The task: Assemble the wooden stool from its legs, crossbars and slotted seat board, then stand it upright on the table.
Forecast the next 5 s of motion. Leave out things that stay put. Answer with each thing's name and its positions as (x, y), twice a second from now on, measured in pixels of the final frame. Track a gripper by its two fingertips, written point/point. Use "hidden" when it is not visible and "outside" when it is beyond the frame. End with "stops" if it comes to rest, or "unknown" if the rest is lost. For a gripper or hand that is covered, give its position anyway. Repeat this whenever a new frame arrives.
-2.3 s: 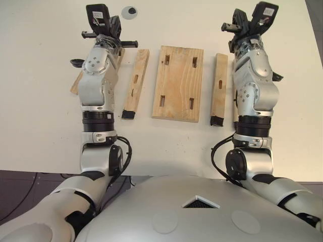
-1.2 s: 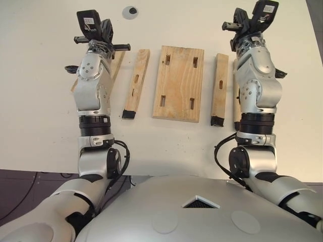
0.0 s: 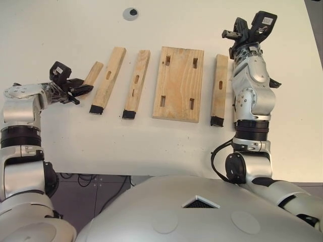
plain wooden crossbar: (90, 80) (121, 54) (170, 26) (197, 31) (244, 19) (258, 44) (248, 68) (247, 75) (242, 70) stops
wooden leg with black tip: (220, 89) (220, 89) (220, 89) (220, 89) (220, 89) (220, 89) (220, 89) (223, 90) (222, 88) (224, 87) (226, 88)
left gripper: (85, 81)/(93, 87) (114, 55)/(124, 60) (163, 26)/(174, 34) (157, 34)/(168, 41) (123, 24)/(139, 28) (83, 36)/(95, 36) (66, 43)/(74, 41) (74, 31)/(83, 29) (79, 27)/(87, 26) (81, 24)/(90, 23) (80, 23)/(89, 22)
right gripper: (238, 18)/(243, 19) (215, 9)/(221, 9) (183, 3)/(190, 0) (209, 3)/(217, 0) (262, 1)/(269, 0) (276, 24)/(284, 23) (265, 44)/(273, 44) (265, 55)/(272, 55) (254, 48)/(261, 48) (246, 46)/(254, 47) (238, 62)/(246, 62)

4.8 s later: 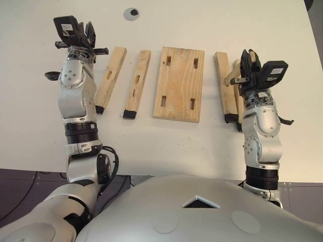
plain wooden crossbar: (240, 70) (238, 71) (239, 72) (242, 72) (241, 72) (242, 66) (243, 60) hidden hidden hidden hidden
wooden leg with black tip: (226, 87) (227, 88) (227, 88) (227, 88) (227, 88) (227, 83) (226, 50) (219, 3) (207, 11) (193, 14) (160, 20)
black-tipped wooden leg marked 9: (243, 95) (243, 96) (243, 96) (244, 96) (244, 96) (249, 97) (253, 98) stops
left gripper: (81, 23)/(90, 22) (78, 23)/(87, 22) (79, 30)/(88, 29) (71, 37)/(79, 34) (66, 36)/(75, 33) (67, 36)/(75, 33) (68, 35)/(76, 32) outside outside outside outside
right gripper: (245, 49)/(252, 50) (227, 81)/(237, 80) (220, 86)/(238, 79) (216, 93)/(233, 85) (217, 94)/(233, 86) (222, 94)/(238, 87) (223, 59)/(237, 55) (211, 0)/(223, 0) (201, 13)/(213, 6) (198, 37)/(209, 22) (218, 30)/(222, 22)

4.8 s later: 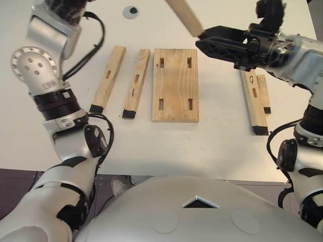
slotted wooden seat board: (176, 85) (176, 85) (176, 85) (177, 82) (179, 77) (180, 71) (180, 63) (180, 55) (180, 51) stops
plain wooden crossbar: hidden (171, 46) (173, 55) (178, 62) (184, 67) (187, 67) (188, 58) (188, 50) (188, 44) (191, 42) (190, 42)
wooden leg with black tip: (177, 4) (135, 44) (139, 55) (142, 63) (146, 69) (150, 67) (152, 55) (155, 43) (155, 37) (157, 34) (157, 34)
left gripper: outside (128, 8)/(137, 18) (132, 19)/(140, 30) (138, 31)/(144, 45) (144, 44)/(150, 64) (149, 46)/(155, 70) (152, 34)/(157, 57) (155, 22)/(159, 43) (147, 13)/(153, 38) (112, 10)/(126, 36) (117, 75)/(137, 87)
right gripper: (195, 43)/(202, 32) (251, 10)/(252, 7) (250, 10)/(252, 7) (249, 12)/(251, 9) (249, 16)/(251, 12) (247, 21)/(249, 17) (242, 28)/(244, 24) (238, 35)/(240, 31) (235, 38)/(237, 34) (246, 33)/(248, 30) (295, 14)/(299, 12)

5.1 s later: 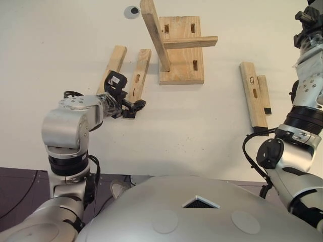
black-tipped wooden leg marked 1: (137, 84) (137, 83) hidden hidden hidden (201, 5) (209, 9) (221, 16) (225, 24) (224, 30) (223, 32)
left gripper: (126, 94)/(146, 102) (123, 97)/(136, 100) outside outside outside (212, 0)/(225, 1) outside outside outside outside outside
right gripper: (307, 10)/(311, 8) (306, 1)/(311, 0) outside outside outside outside outside outside outside (243, 1)/(250, 0) (237, 7)/(242, 2)

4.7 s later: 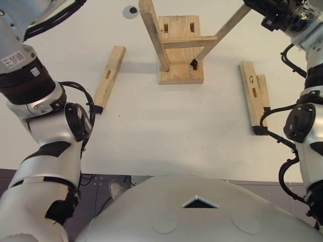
slotted wooden seat board: (181, 49) (180, 48) (179, 46) (179, 45) (178, 45) (177, 44) (177, 44) (176, 44) (175, 43) (177, 44) (177, 46)
plain wooden crossbar: (189, 42) (187, 44) (185, 46) (183, 45) (181, 42) (179, 39) (177, 37) (175, 38) (173, 38) (175, 38) (176, 40)
wooden leg with black tip: (155, 34) (153, 35) (150, 36) (148, 35) (146, 33) (144, 31) (142, 30) (141, 32) stops
black-tipped wooden leg marked 1: (223, 32) (223, 32) (223, 32) (222, 31) (220, 30) (219, 28) (216, 28) (213, 28) (210, 28) (210, 28) (212, 30)
right gripper: (243, 1)/(250, 0) (233, 11)/(237, 3) (223, 21)/(225, 5) (217, 25)/(218, 6) (214, 24)/(216, 6) (212, 23)/(214, 5) (206, 23)/(210, 5) (198, 25)/(203, 6) (190, 26)/(197, 7) (199, 12)/(206, 3) outside

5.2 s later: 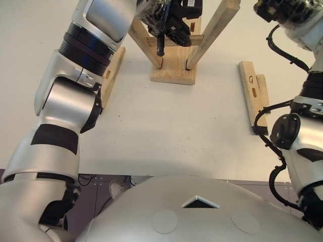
slotted wooden seat board: (177, 47) (172, 49) (171, 48) (171, 46) (173, 47) (175, 53) (174, 67) (174, 80) (172, 81) stops
plain wooden crossbar: (175, 41) (171, 42) (169, 40) (169, 37) (170, 38) (165, 40) (152, 44) (140, 48) (169, 26) (177, 20) (177, 20)
wooden leg with black tip: (140, 34) (135, 33) (134, 31) (133, 26) (135, 28) (133, 32) (127, 42) (121, 51) (145, 29) (151, 23) (151, 23)
black-tipped wooden leg marked 1: (213, 31) (210, 34) (208, 34) (207, 31) (204, 31) (195, 30) (175, 27) (156, 23) (191, 26) (200, 26) (200, 26)
left gripper: (188, 34)/(190, 45) (184, 6)/(186, 13) (172, 0)/(177, 3) outside outside (131, 22)/(137, 25) (139, 56)/(143, 59) (146, 89)/(149, 92) (148, 76)/(150, 79) (135, 49)/(138, 52) (137, 50)/(140, 53)
right gripper: outside (224, 1)/(230, 0) (223, 0)/(229, 0) outside outside (208, 18)/(212, 16) (204, 39)/(207, 37) (199, 60)/(201, 57) (200, 73)/(201, 70) (264, 60)/(268, 56) (265, 99)/(277, 91)

